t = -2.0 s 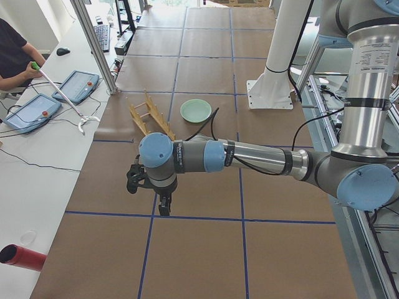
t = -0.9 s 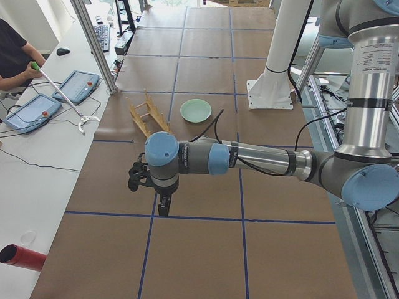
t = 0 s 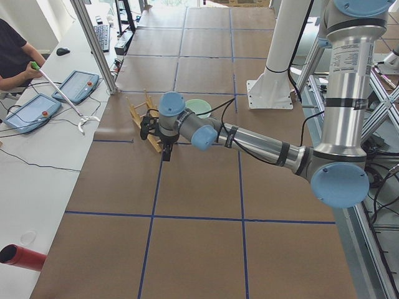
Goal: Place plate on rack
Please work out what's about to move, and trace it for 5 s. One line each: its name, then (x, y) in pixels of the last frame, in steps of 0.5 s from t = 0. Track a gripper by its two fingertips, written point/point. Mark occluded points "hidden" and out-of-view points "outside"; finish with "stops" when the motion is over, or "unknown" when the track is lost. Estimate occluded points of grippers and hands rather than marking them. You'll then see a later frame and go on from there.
light green plate: (196, 111) (196, 111) (196, 111) (196, 111) (196, 111) (196, 111) (196, 111) (188, 99) (177, 81) (161, 73) (139, 75)
robot gripper: (166, 161)/(166, 158) (176, 137)/(177, 134) (187, 113)/(187, 110) (190, 106)/(191, 103) (191, 106)/(192, 103) (192, 105)/(193, 103) (192, 105)/(193, 103) (185, 91)/(186, 89) (174, 71)/(175, 70) (159, 63)/(159, 61) (136, 68)/(136, 66)

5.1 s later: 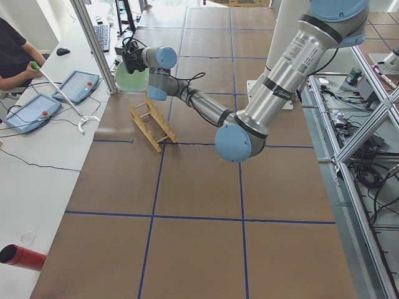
light green plate: (133, 76) (133, 81) (133, 86) (135, 90) (137, 95) stops
robot gripper: (130, 70)/(130, 67) (130, 76)/(130, 74) (130, 82)/(130, 80) (132, 87)/(132, 84) (134, 91)/(134, 88) (135, 91)/(135, 88) (133, 85)/(133, 82) (134, 96)/(134, 94) (135, 131)/(134, 128) (148, 184)/(149, 181) (175, 230)/(175, 226)

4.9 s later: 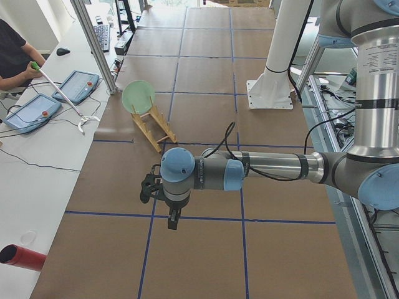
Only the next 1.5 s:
robot gripper: (172, 229)/(173, 226) (182, 233)/(182, 229) stops

